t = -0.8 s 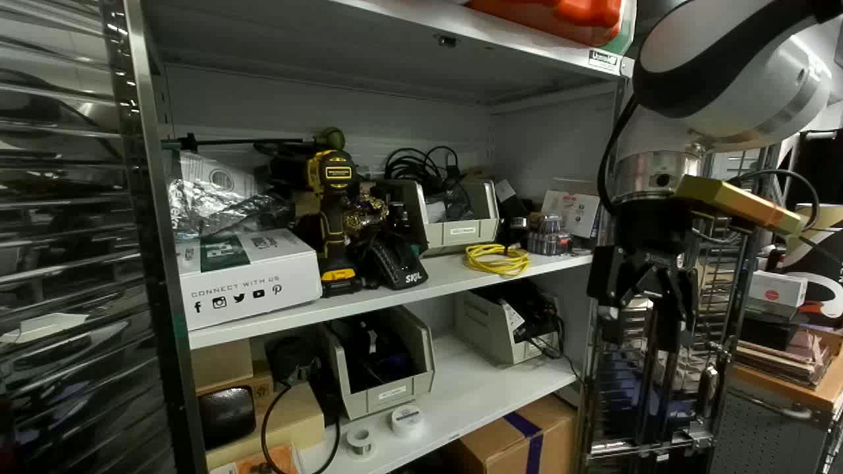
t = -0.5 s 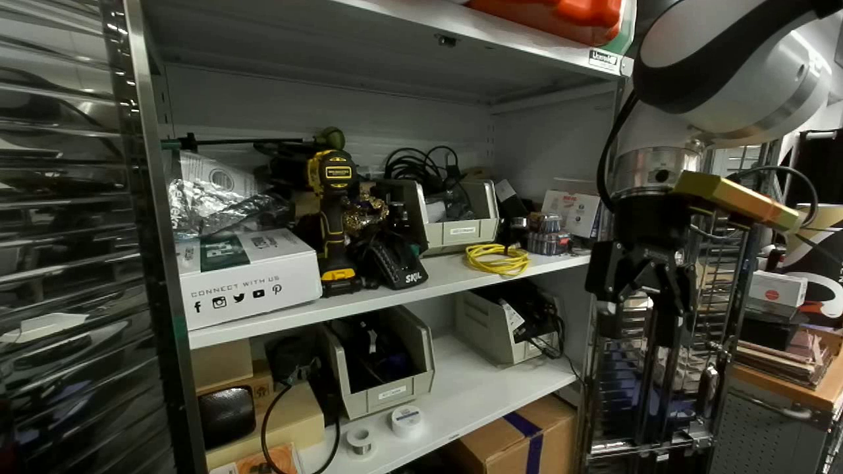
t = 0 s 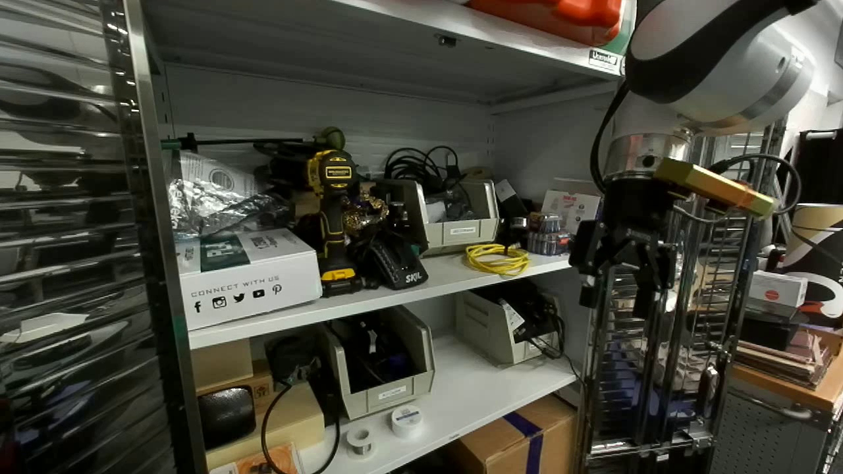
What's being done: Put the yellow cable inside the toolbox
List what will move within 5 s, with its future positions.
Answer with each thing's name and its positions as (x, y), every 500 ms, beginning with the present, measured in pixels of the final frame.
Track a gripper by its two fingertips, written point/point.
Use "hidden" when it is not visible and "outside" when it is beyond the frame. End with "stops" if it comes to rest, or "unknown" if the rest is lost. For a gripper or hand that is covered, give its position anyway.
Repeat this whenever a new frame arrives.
coiled yellow cable: (497, 259) (497, 259) (497, 259) (497, 259) (497, 259) (497, 260) (500, 261) (497, 259) (504, 257) (515, 228) (476, 188)
gripper: (640, 321)/(590, 311) (578, 268)/(535, 258) (552, 242)/(512, 232) (565, 252)/(524, 245) (551, 262)/(512, 254) (538, 272)/(508, 266) (533, 269)/(524, 268) (528, 264)/(520, 263) (531, 243)/(525, 242) (524, 197)/(519, 195) (492, 151)/(488, 148)

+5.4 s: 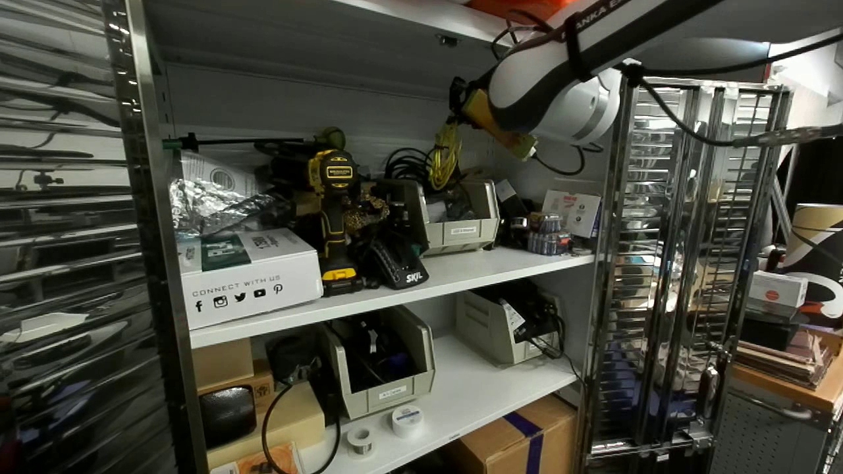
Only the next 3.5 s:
coiled yellow cable: (444, 157) (442, 186) (437, 188) (438, 195) (441, 201) stops
gripper: (452, 123)/(449, 121) (451, 162)/(448, 161) (446, 178)/(441, 175) (438, 181)/(415, 169) (464, 211)/(432, 197) (504, 221)/(465, 208) (603, 260)/(548, 253) (673, 247)/(614, 242)

